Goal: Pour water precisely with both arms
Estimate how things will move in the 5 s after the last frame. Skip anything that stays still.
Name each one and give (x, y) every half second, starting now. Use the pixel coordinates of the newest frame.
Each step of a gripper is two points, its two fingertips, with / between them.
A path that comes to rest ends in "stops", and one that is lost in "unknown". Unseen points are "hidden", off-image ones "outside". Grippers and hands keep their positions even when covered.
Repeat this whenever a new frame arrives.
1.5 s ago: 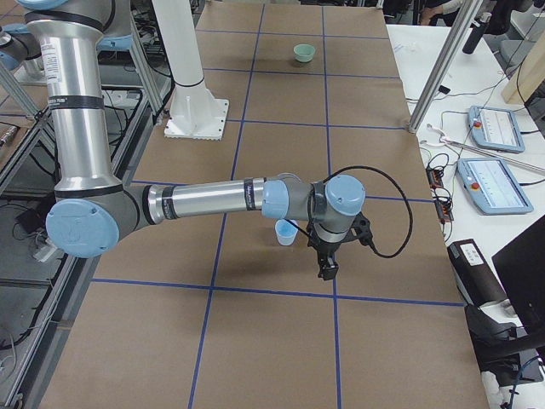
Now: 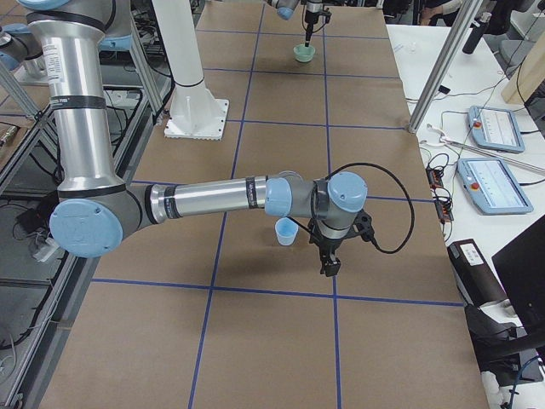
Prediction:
pale green bowl: (304, 53) (309, 55) (313, 57) (309, 77) (303, 102) (303, 110) (305, 115) stops
robot's left gripper: (308, 42)/(306, 48) (304, 49)/(303, 52) (311, 54)/(311, 54) (306, 71)/(306, 72) (298, 97)/(298, 97) (302, 107)/(302, 108) (303, 110)/(303, 110) (303, 110)/(303, 111) (304, 108)/(305, 112) (309, 90)/(312, 95) (307, 71)/(312, 76)
robot's right gripper: (313, 244)/(323, 271) (313, 243)/(324, 271) (314, 240)/(325, 268) (314, 235)/(325, 262) (313, 235)/(325, 262) (312, 236)/(324, 263) (312, 235)/(323, 262) (312, 235)/(323, 263) (312, 235)/(323, 262) (305, 217)/(318, 242) (287, 212)/(302, 233)

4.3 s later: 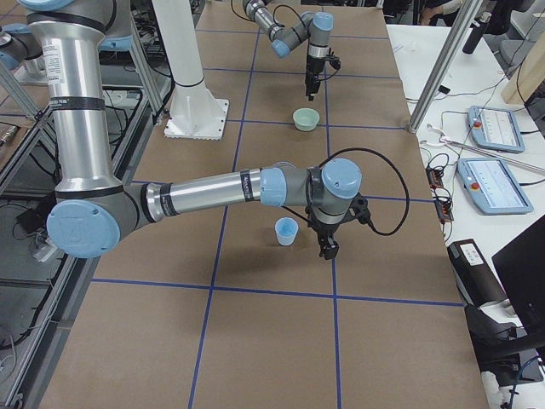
light blue cup: (286, 232) (286, 232) (286, 232) (286, 232) (286, 232) (286, 232) (287, 232) (288, 232) (289, 231) (291, 230) (297, 215)
robot's left gripper: (308, 98)/(311, 102) (307, 75)/(311, 80) (308, 70)/(313, 74) stops
robot's right gripper: (311, 227)/(322, 253) (294, 210)/(309, 233) (278, 214)/(293, 236) (272, 220)/(286, 242) (271, 225)/(285, 245) (272, 223)/(287, 242) (276, 225)/(291, 243) (282, 226)/(296, 244) (283, 224)/(297, 243) (285, 223)/(299, 240) (288, 219)/(299, 233)

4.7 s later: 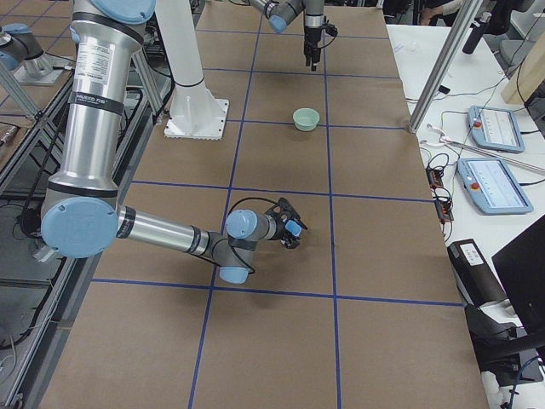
light blue cup: (291, 229) (301, 203) (311, 176) (317, 151) (308, 133) (303, 118) (305, 114) (307, 111) stops
robot's left gripper: (308, 68)/(314, 73) (309, 68)/(314, 72) (310, 66)/(314, 71) (310, 57)/(311, 64) (310, 51)/(310, 58) stops
robot's right gripper: (286, 223)/(298, 239) (293, 210)/(304, 223) (314, 178)/(324, 189) (315, 143)/(324, 152) (304, 120)/(313, 125) (300, 116)/(310, 117) (303, 117)/(315, 115) (302, 116)/(314, 111) stops

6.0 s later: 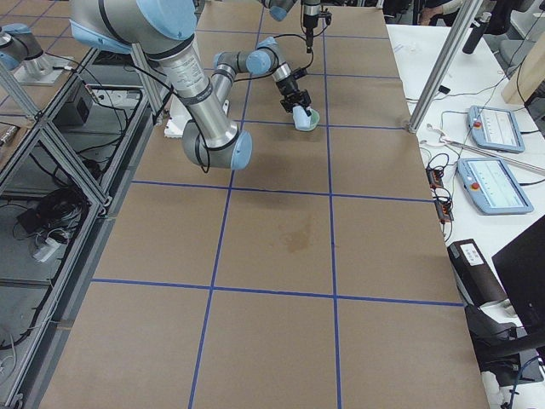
light blue cup: (301, 118) (300, 153) (299, 188) (299, 213) (301, 226) (303, 230) stops
robot's left gripper: (308, 47)/(308, 55) (308, 46)/(309, 54) (308, 46)/(308, 53) (308, 45)/(308, 52) (307, 45)/(308, 51) (307, 45)/(308, 51) (307, 44)/(308, 51) (307, 44)/(308, 51) (307, 45)/(309, 52) (309, 59)/(312, 66) (307, 82)/(312, 89)
robot's right gripper: (299, 121)/(309, 118) (301, 145)/(309, 151) (300, 180)/(306, 192) (298, 216)/(302, 230) (302, 222)/(304, 238) (306, 223)/(308, 239) (305, 220)/(306, 240) (304, 217)/(306, 239) (303, 216)/(304, 239) (304, 212)/(305, 236) (316, 216)/(319, 242)

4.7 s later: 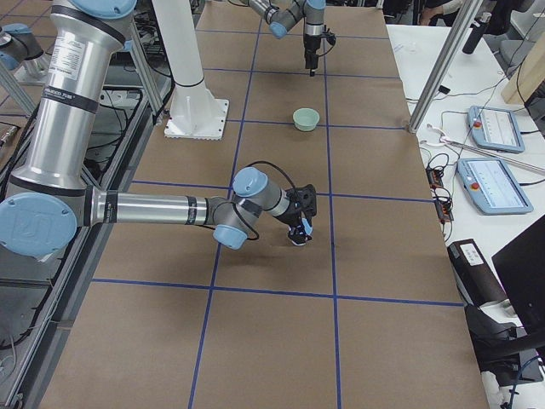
pale green bowl: (306, 118) (306, 118) (306, 118) (306, 112) (307, 98) (308, 85) (304, 70) (299, 55) (297, 47) stops
robot's left gripper: (308, 70)/(312, 77) (306, 92)/(310, 100) (300, 103)/(303, 111) (301, 108)/(302, 115) (304, 111)/(304, 111) (310, 89)/(310, 89) (302, 53)/(301, 53) (297, 42)/(297, 42) (299, 41)/(299, 41) (305, 28)/(304, 32) (313, 3)/(311, 9)
robot's right gripper: (309, 213)/(310, 238) (320, 214)/(324, 241) (323, 209)/(326, 237) (322, 210)/(325, 239) (321, 211)/(325, 239) (323, 210)/(326, 239) (324, 210)/(327, 239) (324, 211)/(327, 239) (325, 210)/(328, 238) (324, 209)/(327, 237) (321, 220)/(322, 248)

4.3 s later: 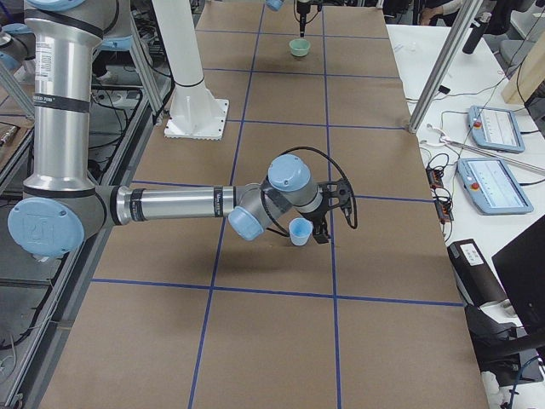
robot's left gripper: (302, 36)/(301, 38) (311, 12)/(309, 17) outside/(310, 0) outside/(307, 2) outside/(305, 4) outside/(305, 4) outside/(307, 4) stops
robot's right gripper: (325, 209)/(328, 237) (322, 213)/(324, 241) (322, 229)/(324, 257) (320, 234)/(324, 263) (315, 233)/(317, 262) (315, 232)/(317, 261) (317, 232)/(318, 261) (317, 231)/(320, 260) (317, 231)/(319, 260) (316, 232)/(318, 260) (315, 235)/(317, 264)

